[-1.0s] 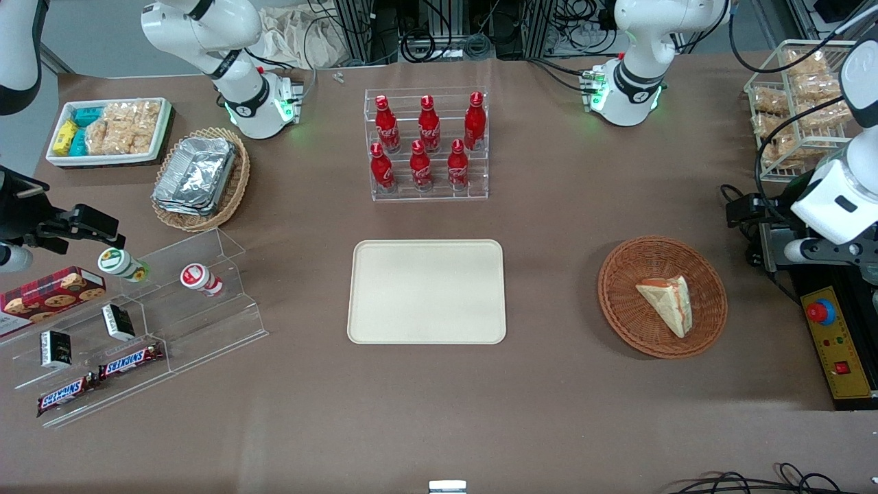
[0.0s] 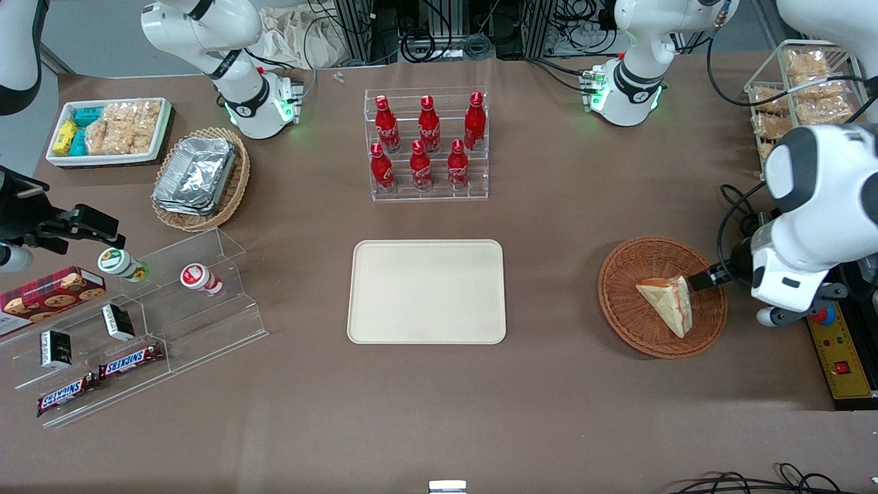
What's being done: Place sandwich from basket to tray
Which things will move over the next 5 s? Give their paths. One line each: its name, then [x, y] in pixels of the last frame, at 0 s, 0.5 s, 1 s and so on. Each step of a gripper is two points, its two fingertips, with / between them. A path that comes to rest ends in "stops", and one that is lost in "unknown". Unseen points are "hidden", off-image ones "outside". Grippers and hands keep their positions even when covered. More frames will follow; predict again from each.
triangular sandwich: [668, 302] [668, 302] [668, 302] [668, 302] [674, 305] [699, 292] [696, 264] [616, 267] [521, 290] [489, 296] [481, 296]
gripper: [697, 290]/[737, 272] [680, 307]/[709, 281] [669, 309]/[696, 282] [663, 303]/[688, 277] [668, 301]/[678, 290] [698, 289]/[704, 282] [711, 251]/[719, 245] [606, 250]/[615, 247] [519, 278]/[527, 277] [486, 286]/[494, 285] [480, 285]/[489, 284]

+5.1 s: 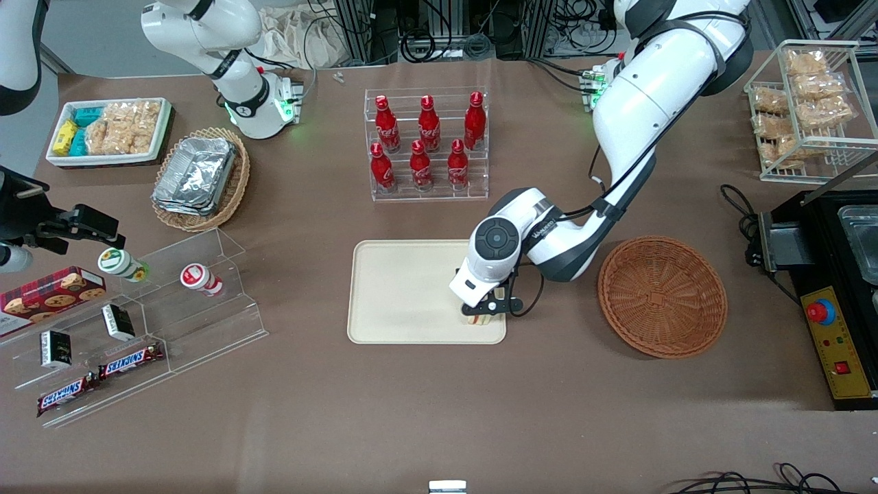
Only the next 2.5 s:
gripper: [479, 285]/[490, 284] [467, 290]/[502, 286] [498, 302]/[538, 293] [546, 298]/[589, 282] [614, 286]/[660, 273] [692, 244]/[742, 241]

